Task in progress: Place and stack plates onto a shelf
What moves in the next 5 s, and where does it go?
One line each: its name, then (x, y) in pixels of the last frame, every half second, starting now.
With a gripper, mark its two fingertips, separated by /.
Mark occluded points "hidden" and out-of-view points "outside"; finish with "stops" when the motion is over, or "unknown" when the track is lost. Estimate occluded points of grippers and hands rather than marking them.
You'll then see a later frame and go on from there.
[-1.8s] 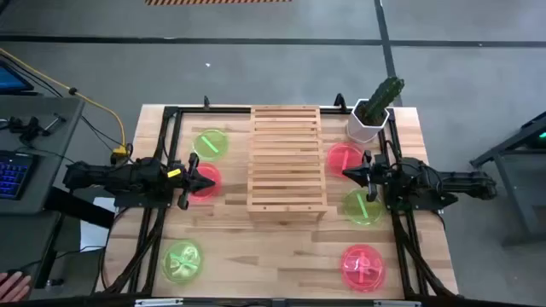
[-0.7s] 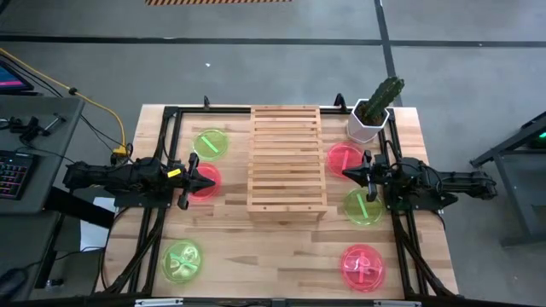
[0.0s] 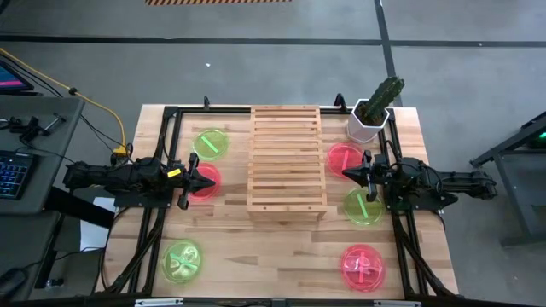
robot's right gripper: (342, 172)/(342, 172) (342, 172)/(342, 172) (342, 172)/(342, 172) (342, 172)/(342, 172) (342, 172)/(342, 172) (342, 172)/(342, 172) (342, 172)/(342, 172) (342, 172)/(342, 172) (342, 172)/(342, 172) (345, 167)/(345, 167) (348, 143)/(347, 143)

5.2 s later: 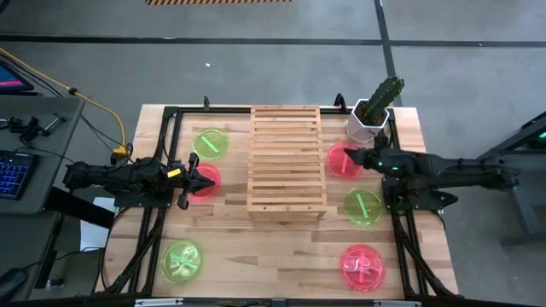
robot's right gripper: (346, 151)/(349, 152) (360, 165)/(369, 169) (360, 166)/(367, 171) (364, 166)/(364, 167) (365, 159)/(365, 159) (360, 166)/(360, 166) (363, 164)/(366, 165) (357, 159)/(367, 163) (356, 161)/(361, 163) (357, 161)/(357, 161) (357, 154)/(357, 154)

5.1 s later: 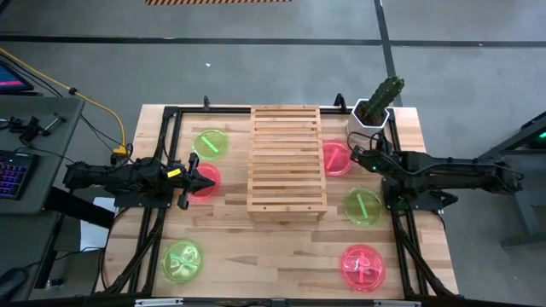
pink translucent plate: (335, 157) (335, 157) (335, 158) (335, 158) (339, 159) (343, 159) (348, 164) (353, 168) (317, 146) (289, 122) (285, 117)
robot's right gripper: (358, 157)/(358, 157) (352, 161)/(357, 163) (346, 161)/(353, 165) (351, 164)/(351, 164) (351, 161)/(351, 161) (363, 162)/(363, 162) (367, 167)/(367, 167) (382, 173)/(382, 173) (326, 135)/(326, 135) (303, 119)/(303, 119) (306, 118)/(306, 118)

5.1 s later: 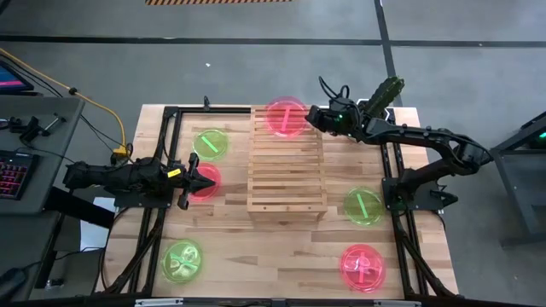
robot's left gripper: (216, 184)/(216, 184) (216, 184)/(216, 184) (216, 184)/(216, 184) (216, 184)/(216, 184) (215, 183)/(215, 184) (187, 137)/(187, 137) (207, 149)/(211, 153) (210, 158)/(218, 162) (218, 152)/(226, 158) (218, 154)/(224, 159) (221, 151)/(221, 151)
robot's right gripper: (306, 119)/(306, 119) (305, 122)/(305, 122) (304, 122)/(306, 123) (331, 119)/(335, 120) (329, 154)/(331, 151) (328, 157)/(331, 154) (328, 152)/(330, 149) stops

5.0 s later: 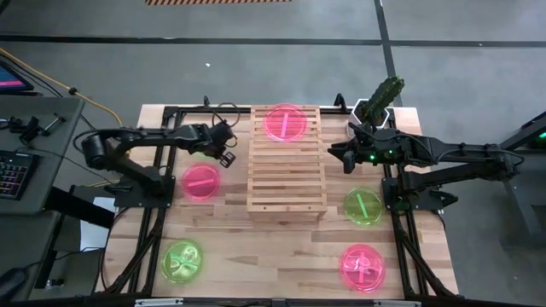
green translucent plate: (209, 143) (205, 127) (242, 148) (280, 168) (291, 172) (289, 167) stops
robot's left gripper: (221, 151)/(221, 151) (217, 134)/(217, 134) (240, 134)/(240, 134) (273, 181)/(273, 181) (279, 190)/(279, 190) (278, 183)/(278, 183) (278, 181)/(278, 181) (280, 177)/(280, 179) (280, 174)/(279, 182) (254, 173)/(254, 182) (244, 173)/(244, 181)
robot's right gripper: (328, 150)/(332, 147) (329, 151)/(332, 148) (329, 149)/(332, 146) (335, 133)/(340, 131) (329, 140)/(332, 138) (327, 134)/(330, 132) (326, 138)/(328, 135) (326, 139)/(328, 136) (326, 140)/(328, 137) (325, 165)/(324, 162) (326, 169)/(325, 166)

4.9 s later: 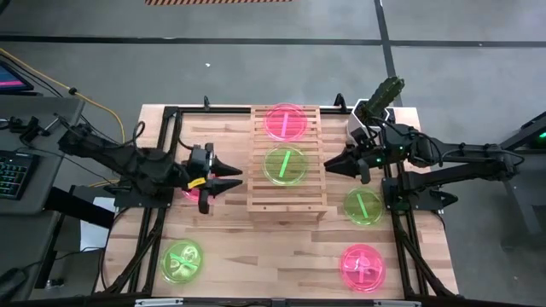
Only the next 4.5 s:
robot's left gripper: (243, 172)/(243, 179) (246, 172)/(246, 179) (246, 172)/(246, 179) (246, 172)/(246, 179) (246, 172)/(246, 179) (238, 166)/(240, 172) (210, 200)/(213, 205) (204, 196)/(208, 201) (203, 195)/(206, 200) (206, 195)/(206, 195)

